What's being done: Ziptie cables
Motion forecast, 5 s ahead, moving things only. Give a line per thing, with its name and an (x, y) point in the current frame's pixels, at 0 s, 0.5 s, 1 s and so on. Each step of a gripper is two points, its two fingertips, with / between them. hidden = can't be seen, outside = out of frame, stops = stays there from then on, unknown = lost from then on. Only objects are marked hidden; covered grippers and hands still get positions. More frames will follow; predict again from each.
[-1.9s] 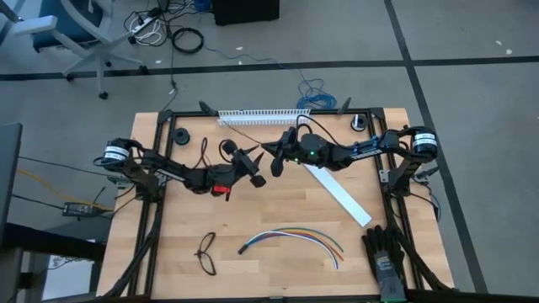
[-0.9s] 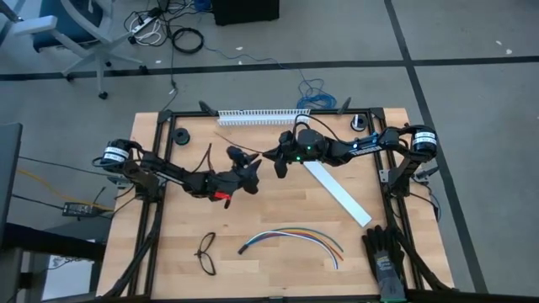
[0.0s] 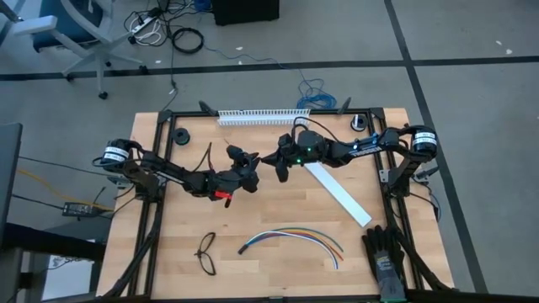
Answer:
black zip tie: (244, 152) (246, 158) (245, 164) (243, 167) (241, 169) (240, 170) (245, 163) (251, 162) stops
robot's left gripper: (258, 153)/(260, 157) (259, 154)/(259, 155) (260, 156)/(260, 156) (258, 155)/(258, 155) (252, 155)/(252, 155) (250, 151)/(250, 151) (252, 139)/(252, 139) (258, 139)/(258, 139) stops
robot's right gripper: (261, 160)/(261, 160) (261, 160)/(261, 160) (262, 164)/(263, 161) (273, 163)/(274, 156) (278, 172)/(279, 167) (274, 177)/(274, 172) (264, 182)/(262, 179) (253, 180)/(252, 179) (250, 177)/(249, 176) (250, 178)/(250, 177) (248, 183)/(247, 182)

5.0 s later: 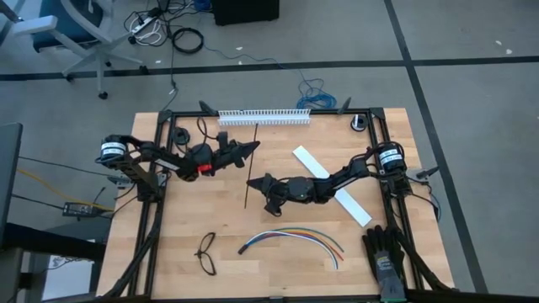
black zip tie: (251, 166) (251, 167) (250, 170) (251, 175) (253, 174) (253, 174) (254, 174) (254, 174) (255, 176) (249, 174) (243, 173)
robot's left gripper: (259, 142)/(259, 142) (261, 146)/(261, 146) (260, 154)/(260, 154) (255, 158)/(255, 158) stops
robot's right gripper: (248, 183)/(247, 182) (247, 181)/(247, 181) (249, 186)/(249, 186) (254, 186)/(254, 186) (256, 185)/(256, 185) (257, 185)/(257, 185) (257, 186)/(257, 186) (258, 187)/(258, 187) (258, 189)/(258, 189) (258, 192)/(258, 192) (261, 195)/(261, 195)

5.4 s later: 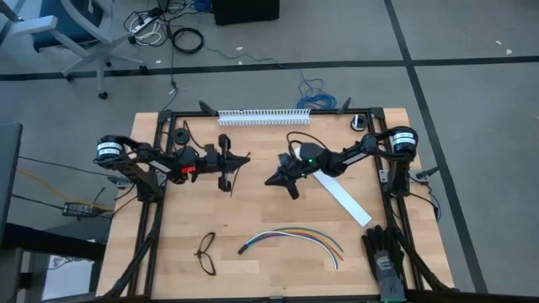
black zip tie: (237, 172) (245, 174) (250, 176) (251, 176) (251, 175) (252, 176) (254, 176) (254, 176) (256, 176) (259, 187) (263, 192)
robot's left gripper: (250, 160)/(250, 160) (255, 163)/(255, 163) (262, 161)/(262, 161) (263, 161)/(263, 161) (265, 161)/(265, 162) (265, 160)/(265, 165) (265, 162)/(265, 163) (265, 163)/(265, 163) (266, 163)/(266, 164) stops
robot's right gripper: (266, 184)/(266, 184) (262, 180)/(262, 180) (256, 173)/(255, 167) (254, 170)/(254, 168) (254, 173)/(254, 173) (255, 174)/(255, 174) (256, 179)/(256, 176) (255, 173)/(255, 169) (255, 171)/(255, 171) (257, 178)/(257, 178) (260, 183)/(260, 183)

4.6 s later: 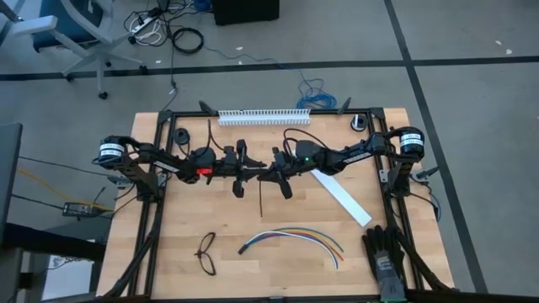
black zip tie: (260, 190) (264, 193) (264, 194) (266, 194) (264, 191) (262, 187) (260, 184) (260, 181) (260, 179) (258, 179) (255, 180)
robot's left gripper: (267, 165)/(266, 169) (266, 163)/(266, 167) (266, 163)/(266, 166) (266, 165)/(266, 165) (266, 165)/(266, 165) (264, 156)/(264, 156) (264, 152)/(264, 152) (262, 145)/(262, 145) (260, 145)/(260, 145) (260, 150)/(260, 150) (258, 146)/(258, 146)
robot's right gripper: (258, 179)/(258, 179) (260, 184)/(260, 184) (260, 184)/(260, 184) (262, 185)/(262, 185) (266, 186)/(265, 180) (262, 184)/(261, 179) (259, 189)/(257, 187) (257, 196)/(256, 195) (258, 198)/(258, 198) (258, 196)/(258, 196) (257, 205)/(257, 205)

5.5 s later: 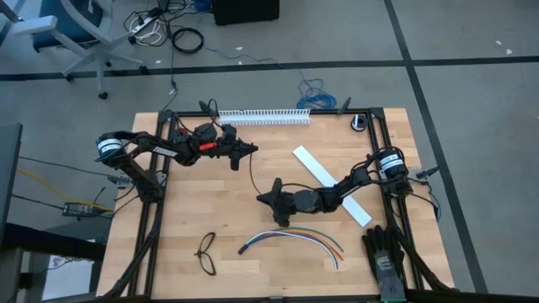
robot's left gripper: (258, 148)/(258, 148) (259, 146)/(259, 146) (260, 150)/(260, 150) (260, 153)/(260, 153) (260, 154)/(260, 154) (261, 154)/(261, 154) (262, 158)/(262, 158) (262, 159)/(262, 159) (262, 164)/(262, 164) (262, 166)/(262, 166) (260, 168)/(260, 168)
robot's right gripper: (257, 200)/(257, 199) (254, 204)/(254, 204) (251, 194)/(251, 194) (254, 198)/(254, 195) (257, 195)/(257, 192) (252, 196)/(251, 195) (250, 193)/(249, 191) (252, 192)/(252, 192) (250, 196)/(250, 196) (249, 194)/(249, 194) (252, 185)/(252, 185)

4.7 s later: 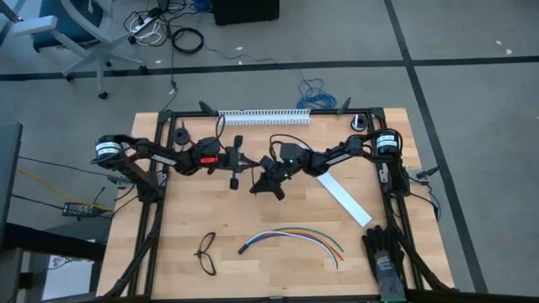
robot's left gripper: (261, 165)/(261, 165) (261, 170)/(261, 170) (261, 170)/(261, 170) (261, 171)/(261, 171) (261, 177)/(261, 177) stops
robot's right gripper: (251, 192)/(251, 192) (250, 186)/(250, 186) (251, 185)/(251, 185) (251, 183)/(251, 183) (252, 179)/(252, 179) (252, 181)/(252, 180) (255, 181)/(253, 179) (258, 183)/(257, 182) (261, 180)/(260, 179) (256, 170)/(255, 169) (257, 169)/(256, 168)

